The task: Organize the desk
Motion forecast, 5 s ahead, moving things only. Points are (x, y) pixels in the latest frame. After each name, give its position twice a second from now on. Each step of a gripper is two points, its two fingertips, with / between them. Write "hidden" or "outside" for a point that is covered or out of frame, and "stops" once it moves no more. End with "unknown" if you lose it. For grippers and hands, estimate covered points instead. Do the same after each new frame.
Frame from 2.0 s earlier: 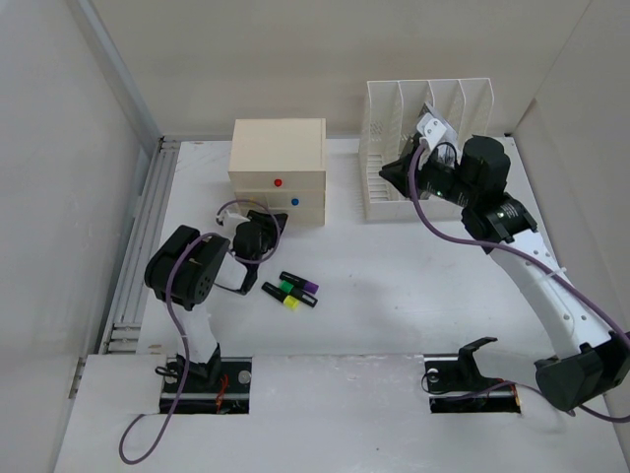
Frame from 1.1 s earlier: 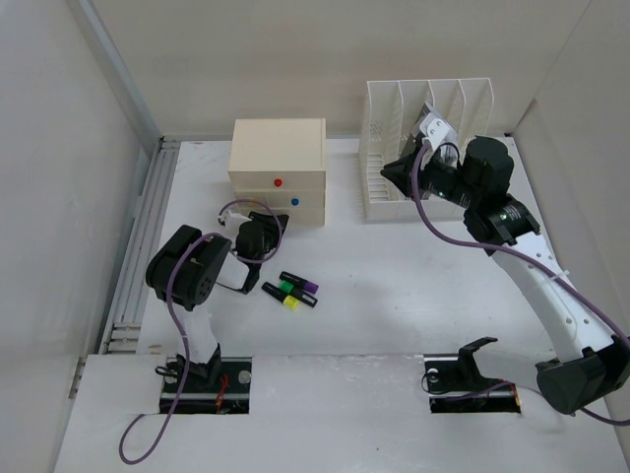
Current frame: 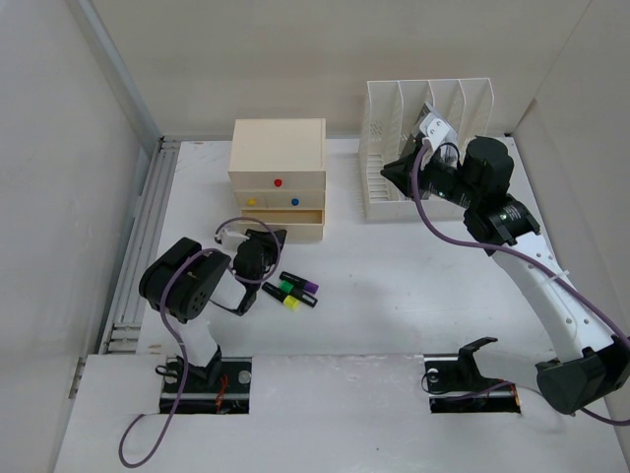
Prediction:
robot's left gripper: (281, 234)/(283, 230) (278, 244)/(286, 226) (273, 231)/(281, 221) (193, 212)/(211, 205) (176, 232)/(202, 223) stops
robot's right gripper: (380, 169)/(382, 167) (380, 170)/(382, 167) (349, 212)/(357, 186) (310, 257)/(311, 252) (302, 280)/(305, 268) (299, 288)/(304, 270) (300, 290)/(304, 272) (300, 283)/(302, 275) (293, 242)/(295, 234) (294, 221)/(295, 212) (295, 210)/(296, 201)

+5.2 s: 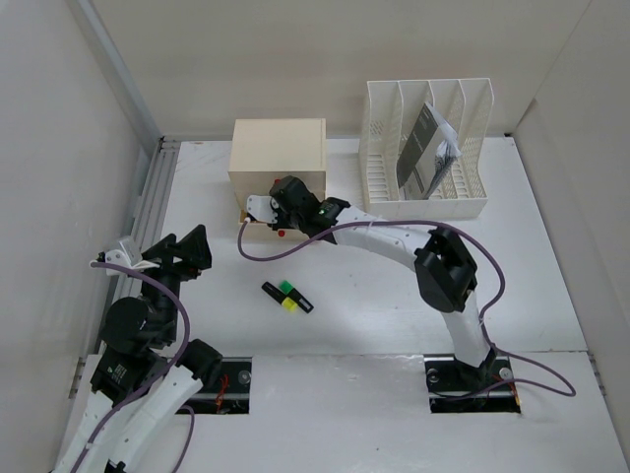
robot's right gripper: (294, 212)/(295, 204) (294, 214)/(295, 202) (294, 215)/(295, 201) (294, 218)/(296, 201) (286, 242)/(286, 240) (294, 292)/(296, 288) (291, 296)/(295, 289) (288, 295)/(295, 284) (284, 299)/(290, 289) (281, 282)/(283, 274) (273, 229)/(273, 220)

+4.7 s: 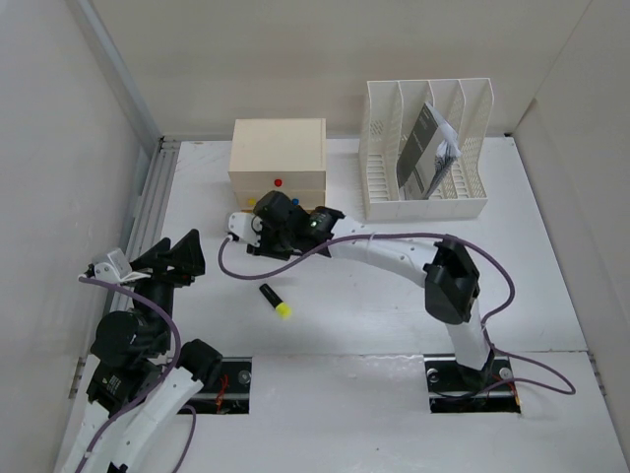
robot's right gripper: (270, 252)/(271, 244) (277, 224)/(275, 216) (281, 221)/(279, 212) (277, 220)/(276, 212) (277, 219)/(275, 208) (273, 226)/(273, 226) (274, 315)/(274, 285) (259, 294)/(277, 272) (269, 298)/(278, 290) (268, 308)/(276, 299) (270, 303)/(275, 297)

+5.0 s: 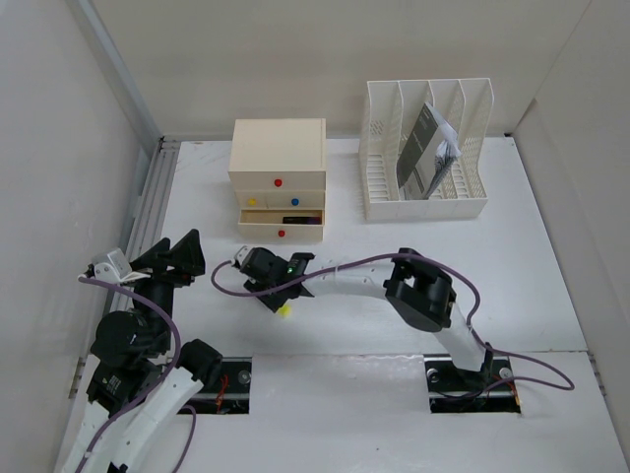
robot's right gripper: (270, 303)/(275, 297) (271, 264)/(274, 256) (283, 210)/(284, 202) (286, 226)/(285, 218) (287, 225)/(286, 217) (288, 222)/(287, 214) (288, 222)/(288, 214) (287, 223)/(287, 211) (288, 222)/(288, 222) (291, 249)/(291, 249) (302, 233)/(302, 233)

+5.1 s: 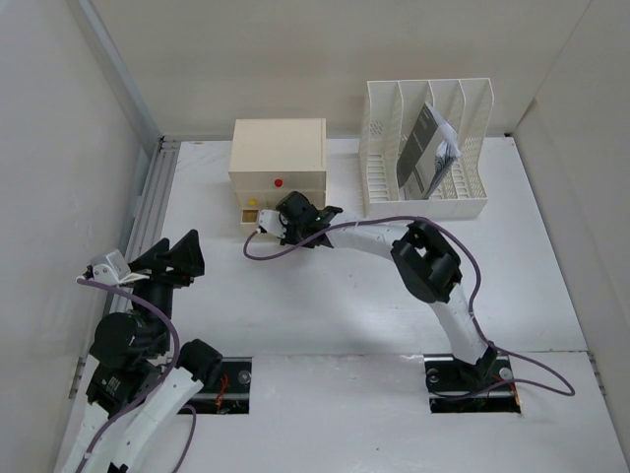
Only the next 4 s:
robot's left gripper: (166, 237)/(193, 229) (166, 237)/(193, 229) (166, 237)/(193, 229) (166, 237)/(193, 229) (166, 237)/(193, 229) (166, 237)/(193, 229) (166, 237)/(193, 229) (166, 237)/(194, 229) (170, 241)/(206, 233)
robot's right gripper: (304, 234)/(304, 234) (301, 232)/(301, 232) (288, 215)/(288, 215) (283, 208)/(283, 208) (280, 214)/(280, 214) (286, 221)/(286, 221) (289, 217)/(289, 217) (282, 257)/(276, 225) (369, 179)/(398, 145)

